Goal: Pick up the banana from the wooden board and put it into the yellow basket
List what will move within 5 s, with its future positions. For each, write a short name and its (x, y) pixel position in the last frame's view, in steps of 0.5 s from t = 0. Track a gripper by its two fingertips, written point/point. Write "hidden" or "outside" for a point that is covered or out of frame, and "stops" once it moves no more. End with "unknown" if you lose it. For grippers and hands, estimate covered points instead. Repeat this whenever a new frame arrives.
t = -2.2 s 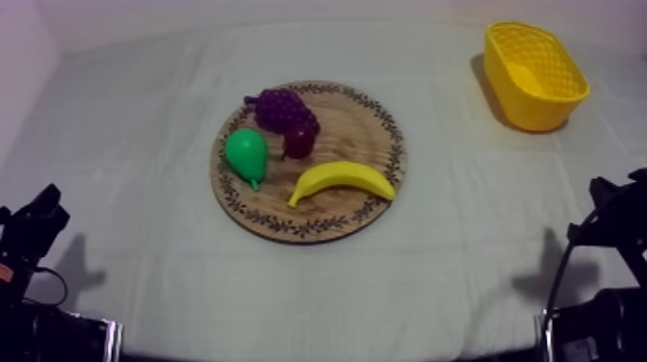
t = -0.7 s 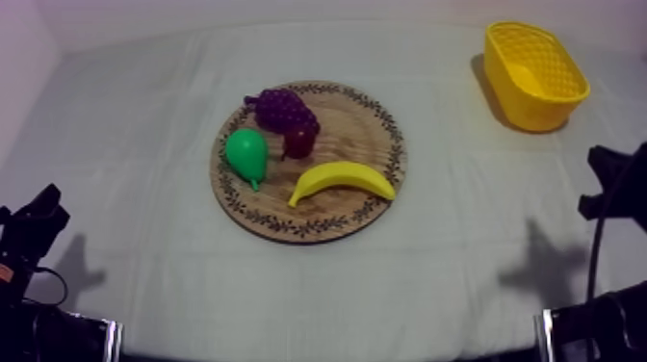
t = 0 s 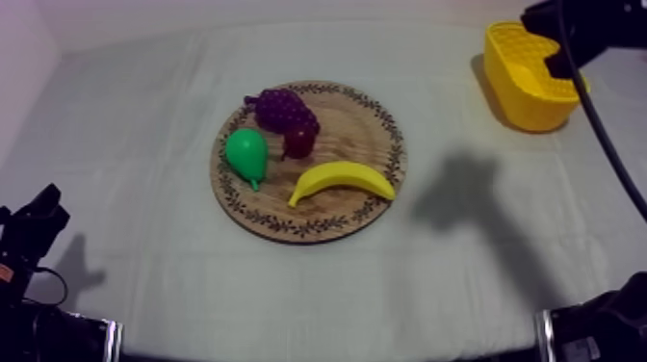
yellow banana: (343, 177) (343, 177) (343, 177) (343, 177) (343, 177) (343, 177) (343, 177) (343, 177) (343, 177) (343, 176) (359, 147)
robot's right gripper: (519, 20)/(521, 18) (445, 62)/(446, 56) (424, 126)/(425, 103) (418, 160)/(429, 69) (411, 176)/(420, 88) (373, 211)/(380, 129) (347, 215)/(358, 145) (332, 205)/(347, 144) (333, 189)/(343, 146) (340, 184)/(344, 161) (350, 157)/(355, 136)

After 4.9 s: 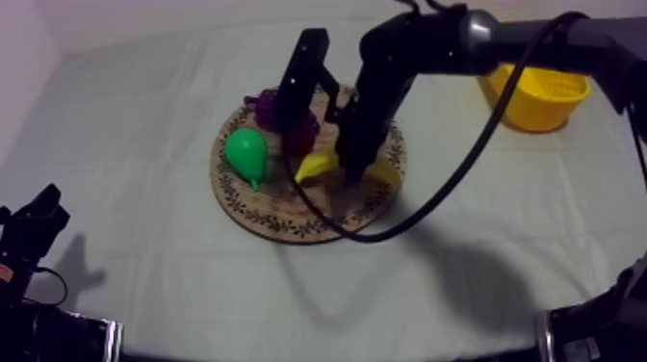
yellow banana: (350, 165) (395, 76) (475, 29) (527, 26) (542, 47) (540, 72) (537, 83) stops
robot's right gripper: (345, 167)/(350, 146) (391, 84)/(398, 64) (474, 22)/(487, 10) (531, 22)/(544, 16) (536, 44)/(549, 39) (531, 55)/(545, 50) (534, 52)/(554, 48) (565, 48)/(566, 48) (589, 76)/(590, 76) (589, 143)/(590, 143) (584, 198)/(585, 198)

